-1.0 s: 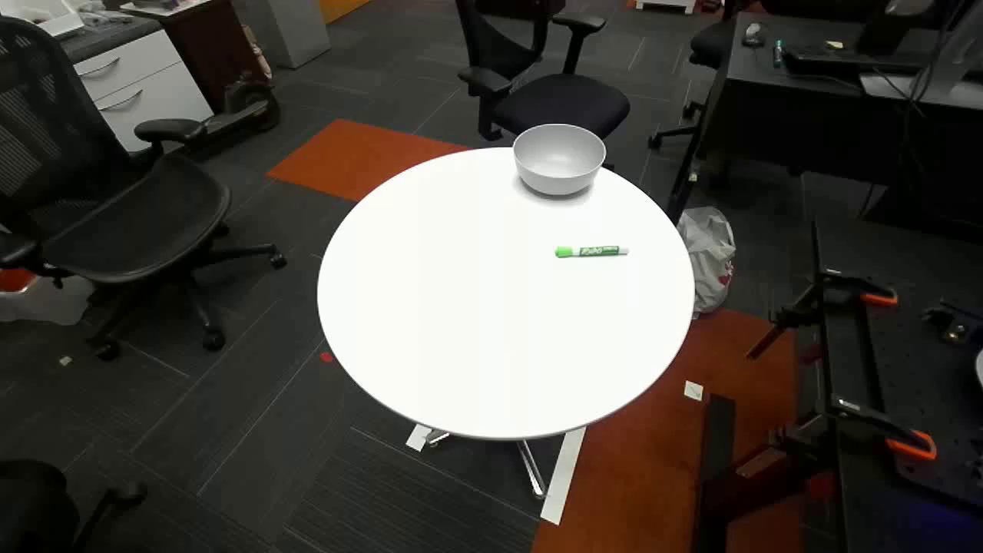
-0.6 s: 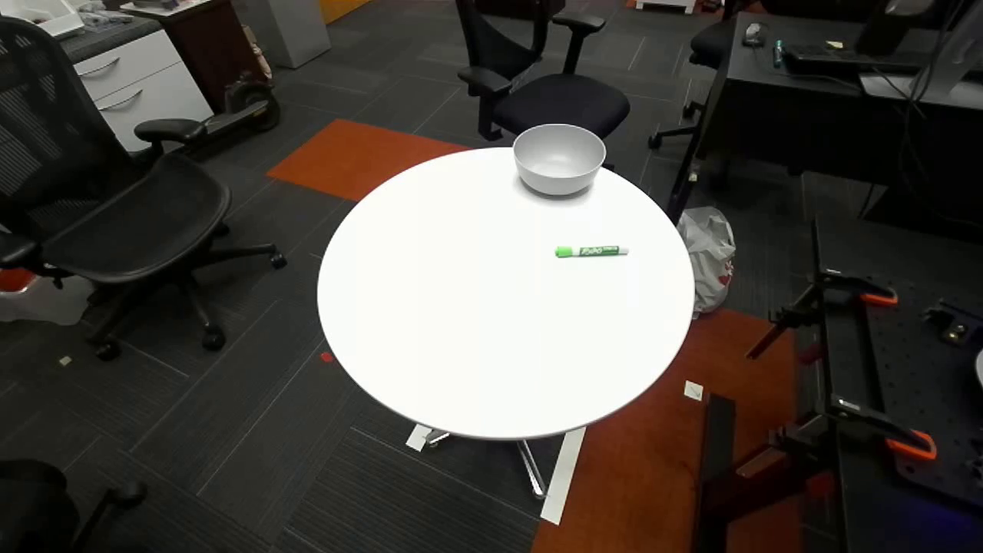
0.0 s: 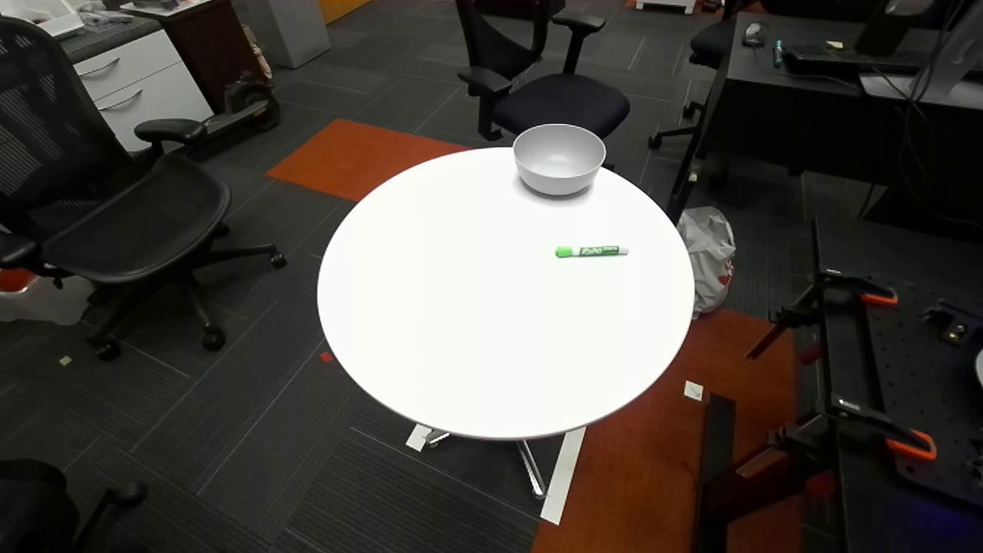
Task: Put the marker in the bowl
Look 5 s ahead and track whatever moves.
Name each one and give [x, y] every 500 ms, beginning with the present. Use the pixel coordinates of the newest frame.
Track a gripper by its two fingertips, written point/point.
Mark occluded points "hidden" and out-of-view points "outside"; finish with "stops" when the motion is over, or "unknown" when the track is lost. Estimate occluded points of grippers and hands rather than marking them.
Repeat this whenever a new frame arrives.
gripper: [847, 4]/[867, 47] [810, 41]/[825, 93] [720, 112]/[748, 159] [676, 156]/[710, 197] [671, 158]/[704, 199] [631, 161]/[656, 204] [620, 191]/[640, 233] [605, 212]/[623, 251] [584, 217]/[599, 255] [574, 227]/[586, 258] [572, 238]/[575, 247]

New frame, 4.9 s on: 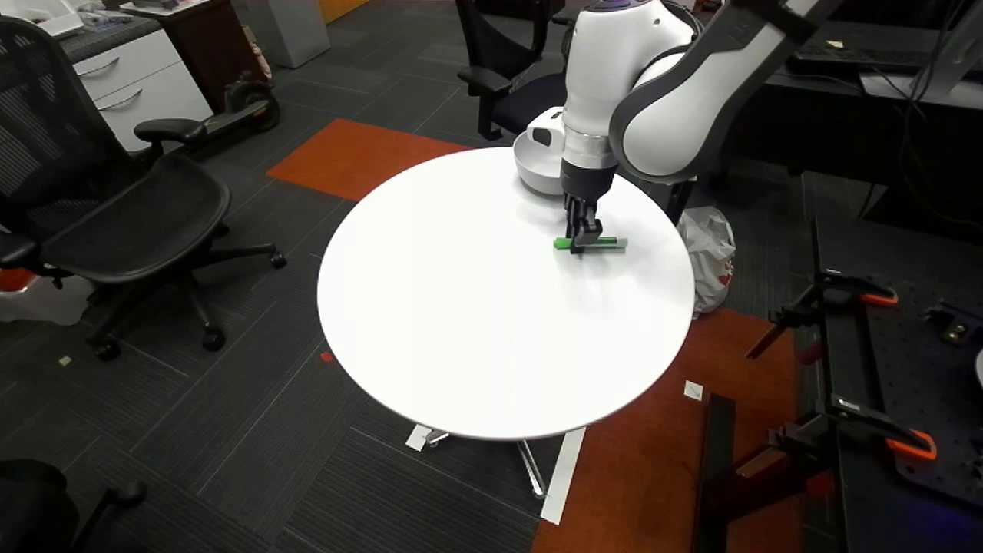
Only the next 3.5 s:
green marker: [590, 243] [582, 231] [559, 155] [562, 135] [564, 114] [560, 135] [558, 165] [558, 168]
gripper: [572, 235]/[577, 251] [565, 236]/[568, 244] [543, 155]/[543, 163] [558, 77]/[556, 83] [561, 91]/[557, 96] [548, 113]/[544, 118] [553, 114]/[540, 132] [552, 105]/[534, 128]

